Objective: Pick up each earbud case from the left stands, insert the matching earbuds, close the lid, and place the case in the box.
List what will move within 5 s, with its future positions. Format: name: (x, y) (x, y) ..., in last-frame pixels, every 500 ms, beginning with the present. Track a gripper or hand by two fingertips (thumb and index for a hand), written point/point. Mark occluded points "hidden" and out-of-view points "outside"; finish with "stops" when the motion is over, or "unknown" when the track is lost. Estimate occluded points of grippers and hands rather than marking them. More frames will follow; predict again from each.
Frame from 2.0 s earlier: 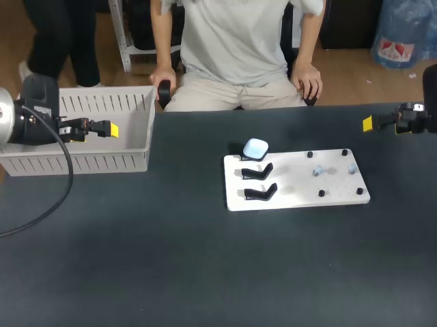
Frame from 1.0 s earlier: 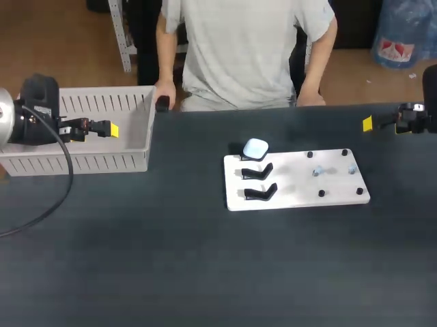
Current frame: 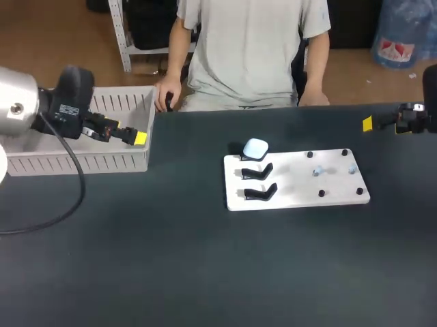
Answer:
hand on the left: (173, 107)/(164, 111) (174, 107)/(164, 112) (175, 107)/(164, 112) (177, 108)/(165, 113) (182, 112)/(171, 118) (187, 117)/(178, 123) stops
robot's left gripper: (120, 126)/(144, 139) (175, 130)/(187, 155) (209, 135)/(211, 161) (225, 141)/(225, 166) (232, 140)/(232, 162) (241, 141)/(240, 157) (247, 144)/(247, 157) (252, 146)/(251, 156) (253, 147)/(253, 156) stops

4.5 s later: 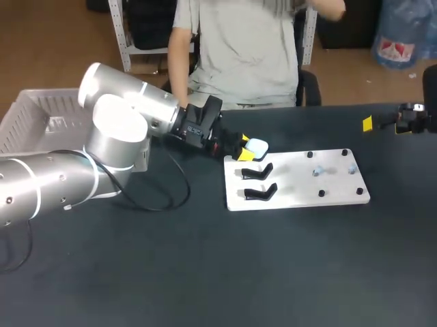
light blue earbud case: (255, 149) (253, 141) (250, 134) (248, 127) (252, 131) (256, 135) (259, 138) (258, 138) (259, 139) (264, 143) (268, 147)
hand on the left: (188, 118)/(180, 124) (187, 118)/(179, 124) (186, 118)/(178, 124) (186, 118)/(177, 124) (181, 117)/(171, 123) (177, 116)/(167, 122) stops
hand on the right: outside outside outside (300, 112)/(307, 120) (301, 109)/(309, 116) (301, 107)/(310, 113) stops
robot's left gripper: (254, 147)/(254, 156) (255, 148)/(255, 155) (256, 149)/(256, 154) (249, 128)/(249, 134) (253, 129)/(252, 137) (259, 138)/(259, 146) (261, 137)/(261, 145) (260, 137)/(261, 145) (259, 140)/(260, 148) (266, 147)/(267, 155) (272, 150)/(273, 158)
robot's right gripper: (367, 128)/(397, 130) (367, 128)/(397, 130) (367, 128)/(397, 130) (367, 128)/(397, 130) (367, 128)/(397, 130) (367, 128)/(397, 130) (367, 128)/(397, 130) (360, 133)/(389, 134) (324, 160)/(353, 158) (299, 166)/(327, 162) (280, 163)/(308, 159)

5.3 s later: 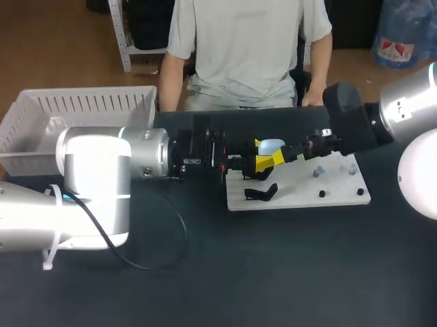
robot's right gripper: (277, 161)/(305, 157) (276, 159)/(303, 155) (278, 156)/(306, 153) (279, 146)/(307, 143) (296, 147)/(326, 143) (337, 169)/(370, 162) (352, 169)/(372, 163) (349, 170)/(371, 163) (349, 171)/(364, 166) (350, 172)/(363, 167) (352, 170)/(359, 168)

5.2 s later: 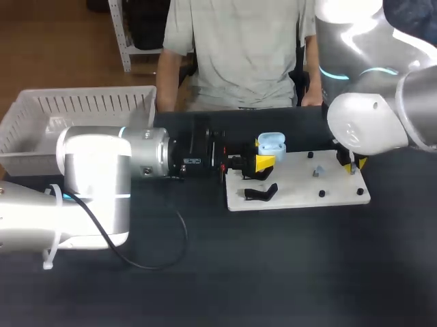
light blue earbud: (353, 168) (351, 164) (329, 163) (299, 156) (287, 149) (270, 137) (274, 136) stops
robot's right gripper: (351, 169)/(358, 167) (350, 168)/(357, 166) (324, 166)/(333, 164) (293, 158)/(302, 156) (289, 155)/(298, 153) (270, 133)/(279, 133) (280, 135)/(288, 136) (283, 138)/(291, 139) (279, 137)/(287, 139) stops

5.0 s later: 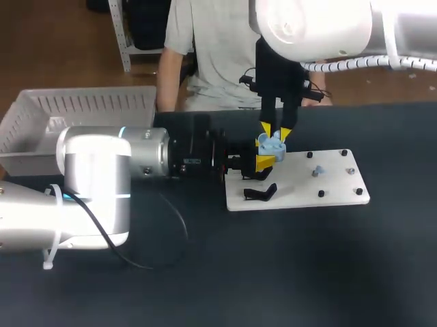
light blue earbud: (277, 136) (276, 137) (275, 137) (276, 138) (277, 141) (277, 143) stops
hand on the right: (302, 105)/(312, 112) (302, 105)/(312, 112) (302, 105)/(312, 112) (302, 105)/(312, 112) (302, 105)/(312, 112) (299, 101)/(308, 108) (292, 90)/(298, 98) (288, 78)/(293, 88) (290, 68)/(296, 79) (293, 69)/(301, 80) (285, 69)/(300, 87)
robot's right gripper: (276, 137)/(284, 140) (275, 138)/(282, 140) (275, 140)/(283, 142) (274, 142)/(282, 144) (277, 142)/(285, 144) (274, 146)/(283, 148) (274, 135)/(293, 140) (298, 130)/(323, 133) (322, 124)/(347, 125) (330, 142)/(352, 142) (320, 152)/(348, 153)

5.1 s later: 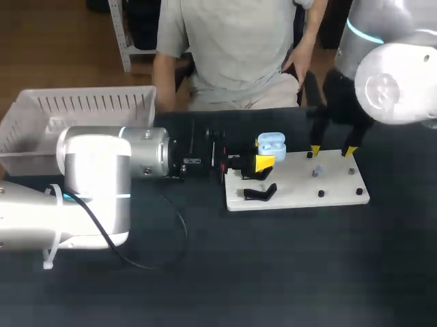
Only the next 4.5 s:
light blue earbud: (319, 170) (319, 170) (319, 170) (319, 170) (319, 170) (326, 161) (335, 149) (329, 137) (301, 134) (284, 131)
hand on the left: (173, 118)/(163, 124) (201, 109)/(194, 117) (230, 99)/(224, 110) (240, 34)/(254, 51) (225, 8)/(243, 18) (223, 4)/(238, 13) (223, 5)/(235, 15) (220, 5)/(230, 14) (218, 3)/(224, 13) (217, 1)/(220, 12)
hand on the right: (283, 69)/(299, 89) (284, 55)/(286, 76) (285, 40)/(272, 64) (274, 21)/(250, 39) (255, 7)/(239, 23) (250, 4)/(236, 18) (249, 5)/(235, 16) (246, 6)/(230, 15) (243, 8)/(224, 15) (241, 9)/(221, 15)
robot's right gripper: (319, 154)/(345, 155) (319, 167)/(338, 168) (317, 171)/(333, 172) (316, 172)/(330, 173) (316, 173)/(328, 173) (319, 173)/(326, 173) (324, 160)/(331, 161) (338, 129)/(346, 130) (308, 127)/(317, 127) (276, 136)/(285, 135)

